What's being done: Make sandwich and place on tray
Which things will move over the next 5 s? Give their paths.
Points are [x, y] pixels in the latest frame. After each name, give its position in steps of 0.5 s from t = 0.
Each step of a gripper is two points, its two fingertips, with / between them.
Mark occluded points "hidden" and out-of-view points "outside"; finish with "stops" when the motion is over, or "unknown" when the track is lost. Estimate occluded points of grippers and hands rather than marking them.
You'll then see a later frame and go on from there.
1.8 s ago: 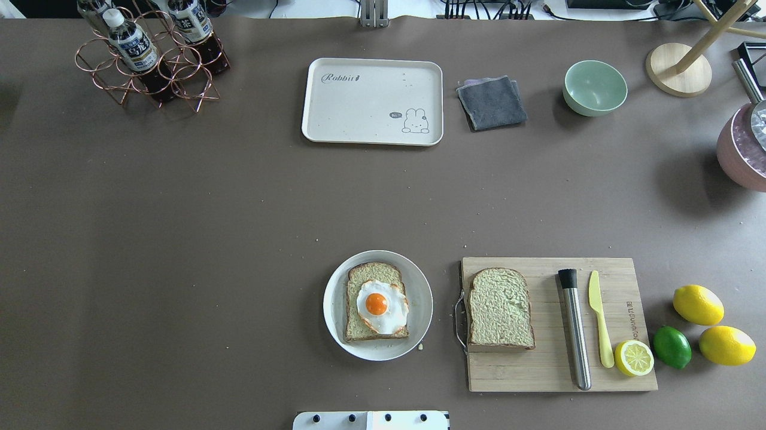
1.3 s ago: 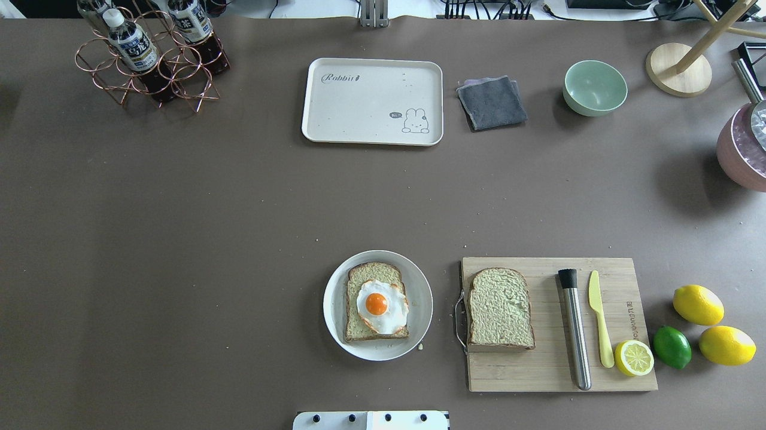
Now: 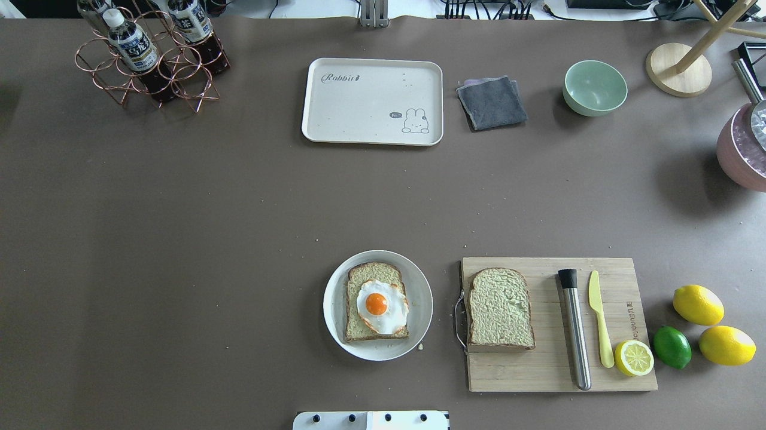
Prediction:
robot's left gripper: outside outside outside outside [12, 85]/[45, 107] [104, 122]/[145, 131] [188, 148]/[231, 149] [222, 157]/[265, 157] stops
robot's right gripper: outside outside outside outside [702, 138]/[735, 117] [623, 155]/[663, 147] [550, 208]/[593, 211] [519, 292]/[562, 296] [514, 322]/[557, 324] [516, 324]/[549, 327] [515, 327]/[547, 332]

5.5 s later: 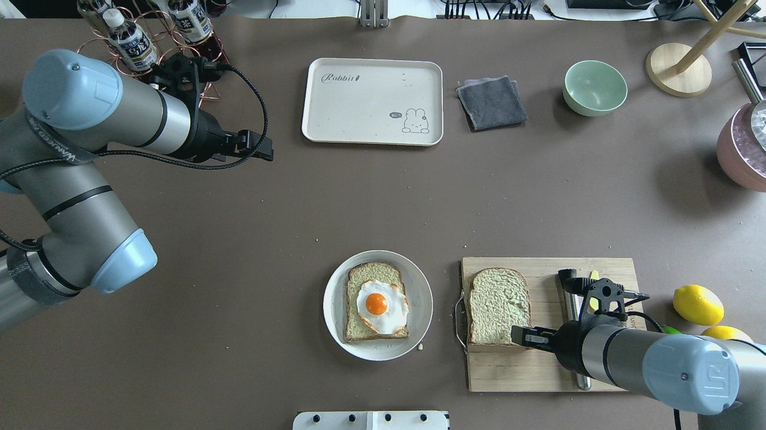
plain bread slice: [499, 309] [496, 308] [491, 301] [479, 284] [434, 271] [388, 279] [371, 297] [377, 297] stops
robot's left gripper: [227, 155]/[270, 155] [227, 156]/[270, 155] [227, 156]/[270, 155] [227, 156]/[270, 156] [227, 157]/[271, 157] [228, 157]/[271, 157] [227, 157]/[271, 156] [228, 157]/[272, 156] [230, 157]/[273, 157] [245, 183]/[289, 179] [273, 231]/[317, 227]
robot's right gripper: [513, 331]/[541, 335] [516, 336]/[527, 337] [519, 334]/[520, 335] [514, 307]/[515, 307] [469, 293]/[470, 293] [398, 304]/[400, 304] [396, 318]/[397, 318] [405, 323]/[408, 323] [396, 307]/[432, 304] [441, 217]/[485, 219] [522, 150]/[569, 147]

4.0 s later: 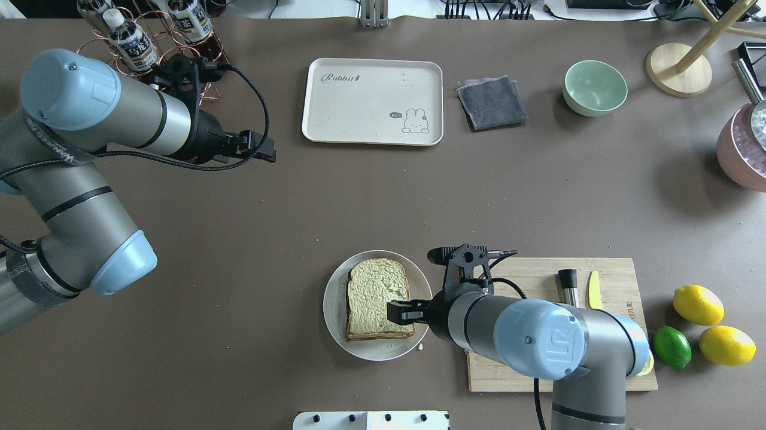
plain bread slice: [379, 297] [379, 297] [379, 297] [379, 297] [379, 297] [379, 297] [382, 299] [390, 291] [387, 245] [383, 197] [379, 149]
round white plate: [378, 305] [378, 305] [378, 305] [378, 305] [378, 305] [378, 305] [380, 306] [388, 298] [385, 252] [381, 204] [377, 156]
bread slice with egg topping: [376, 302] [376, 302] [376, 302] [376, 302] [376, 302] [376, 302] [378, 304] [387, 295] [383, 251] [379, 203] [376, 156]
robot's left gripper: [230, 157]/[273, 157] [246, 183]/[289, 180] [274, 231]/[317, 228] [292, 276]/[332, 274] [310, 299]/[335, 299] [316, 303]/[335, 304] [328, 303]/[333, 303] [337, 296]/[339, 296] [335, 250]/[336, 250] [332, 178]/[333, 178] [332, 116]/[333, 116]
robot's right gripper: [396, 306]/[433, 303] [441, 216]/[486, 218] [523, 149]/[570, 146] [594, 130]/[641, 125] [613, 125]/[660, 120] [615, 124]/[663, 119] [616, 124]/[664, 119] [623, 129]/[671, 124] [650, 142]/[697, 137] [676, 140]/[725, 134] [689, 139]/[739, 133]

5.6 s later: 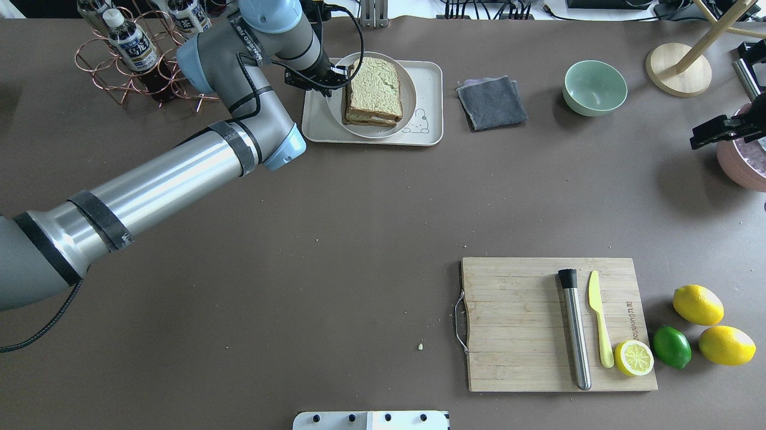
robot's left gripper: [328, 94]/[329, 94] [333, 86]/[354, 86] [295, 75]/[337, 74] [203, 97]/[248, 99] [39, 98]/[84, 113] outside outside outside outside outside outside
robot's right gripper: [694, 144]/[744, 137] [703, 153]/[752, 145] [735, 158]/outside outside outside outside outside outside outside stops

